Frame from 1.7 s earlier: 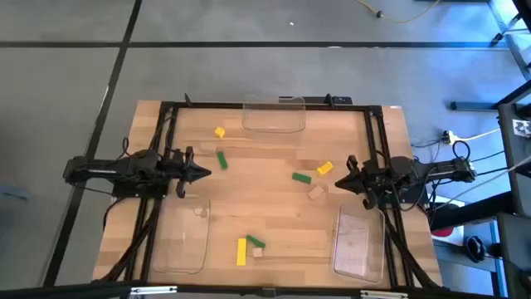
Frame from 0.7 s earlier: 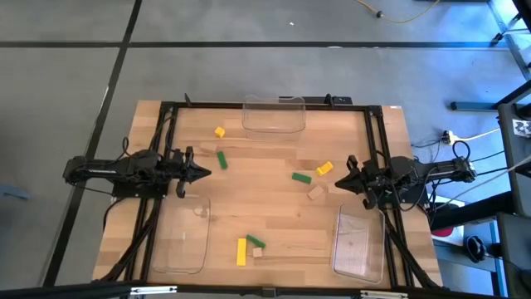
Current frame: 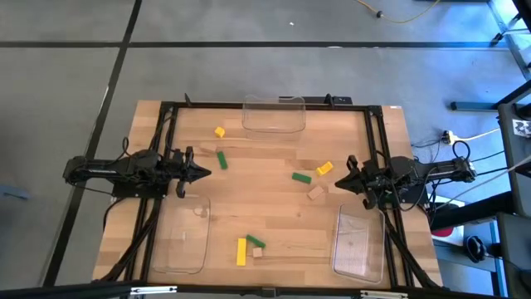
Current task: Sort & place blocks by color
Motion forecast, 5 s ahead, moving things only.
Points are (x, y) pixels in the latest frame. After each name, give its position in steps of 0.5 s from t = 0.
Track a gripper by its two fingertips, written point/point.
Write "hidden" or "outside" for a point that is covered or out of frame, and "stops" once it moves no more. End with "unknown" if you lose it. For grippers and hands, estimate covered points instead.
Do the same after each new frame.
yellow arch block: (324, 168) (324, 168) (324, 168) (324, 168) (324, 168) (324, 168) (324, 168) hidden hidden (300, 159) (290, 152)
robot's right gripper: (335, 186)/(335, 185) (335, 186)/(335, 185) (335, 182)/(334, 180) (376, 131)/(375, 130) (336, 145)/(341, 143) (327, 165)/(336, 163) (325, 166)/(334, 163) (325, 169)/(332, 166) (330, 167)/(331, 166) (302, 155)/(303, 154) (292, 149)/(293, 148)

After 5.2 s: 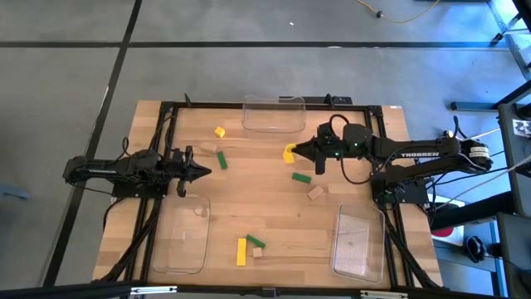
yellow arch block: (290, 153) (290, 150) (285, 150) (276, 152) (273, 154) (271, 154) (263, 152) (253, 153) (235, 171) (217, 189) (206, 200)
robot's left gripper: (211, 172)/(211, 172) (205, 152)/(205, 153) (233, 147)/(234, 158) (265, 149)/(264, 162) (272, 148)/(272, 161) (274, 150)/(275, 161) (274, 150)/(274, 158) (250, 145)/(251, 153) (226, 147)/(226, 154) (223, 158)/(222, 164) (189, 224)/(186, 231)
robot's right gripper: (292, 149)/(292, 148) (292, 147)/(292, 146) (288, 148)/(288, 147) (277, 149)/(277, 149) (275, 153)/(275, 152) (274, 153)/(274, 152) (276, 149)/(276, 148) (293, 140)/(294, 138) (306, 143)/(307, 138) stops

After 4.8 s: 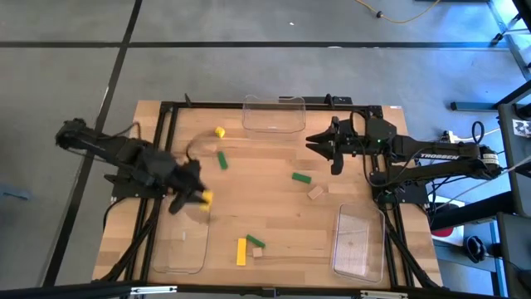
yellow arch block: (206, 200) hidden hidden hidden hidden (181, 229) stops
robot's left gripper: (209, 199)/(207, 205) (188, 220)/(186, 227) (185, 220)/(183, 228) (187, 221)/(185, 230) (188, 222)/(186, 234) (184, 229)/(180, 241) (218, 145)/(220, 159) (229, 143)/(230, 154) (230, 142)/(231, 153) (217, 121)/(226, 127) (217, 128)/(226, 132)

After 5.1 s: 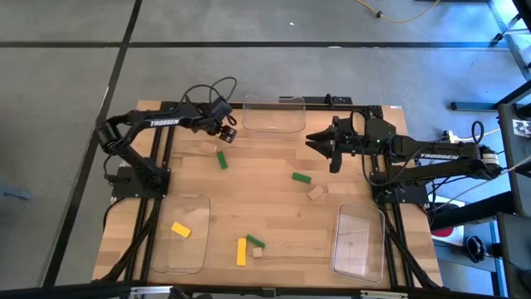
small yellow block: hidden hidden hidden (219, 134) hidden hidden hidden (224, 153) (217, 177) (210, 201) hidden
robot's left gripper: (216, 129)/(226, 134) (215, 126)/(225, 131) (216, 127)/(226, 131) (217, 130)/(226, 135) (218, 131)/(223, 134) (220, 112)/(225, 116) (224, 131)/(224, 136) (228, 141)/(228, 146) (228, 142)/(228, 148) (209, 201)/(207, 207) (189, 218)/(187, 225)

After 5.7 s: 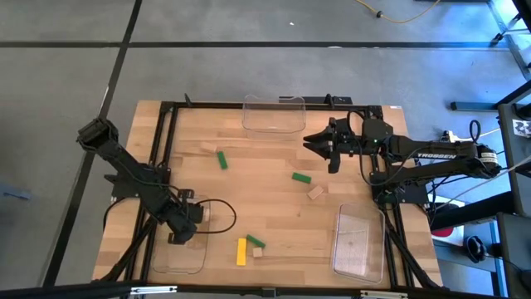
robot's left gripper: (192, 217)/(191, 224) (192, 215)/(190, 227) (190, 219)/(187, 232) (205, 163)/(206, 177) (218, 141)/(220, 151) (220, 141)/(222, 150) (222, 143)/(223, 153) (246, 171)/(249, 182) (259, 209)/(268, 218) (248, 234)/(260, 239) (236, 246)/(249, 248)

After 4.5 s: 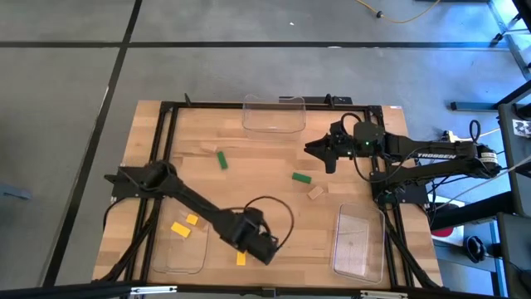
long yellow block: (241, 252) hidden hidden hidden (245, 220) (247, 197) (251, 194) (230, 194) (210, 194) (189, 228) hidden
robot's left gripper: (248, 234)/(260, 239) (236, 246)/(249, 248) (237, 250)/(249, 252) (239, 246)/(245, 247) (249, 212)/(255, 217) (243, 189)/(248, 194) (259, 179)/(260, 185) (231, 174)/(230, 181) (213, 191)/(211, 198) (179, 231)/(177, 238) (186, 240)/(184, 246)
robot's right gripper: (304, 150)/(305, 146) (304, 148)/(306, 144) (305, 148)/(306, 144) (305, 149)/(306, 145) (305, 154)/(305, 149) (310, 175)/(307, 170) (312, 181)/(308, 175) (306, 166)/(304, 159) (304, 160)/(303, 154) stops

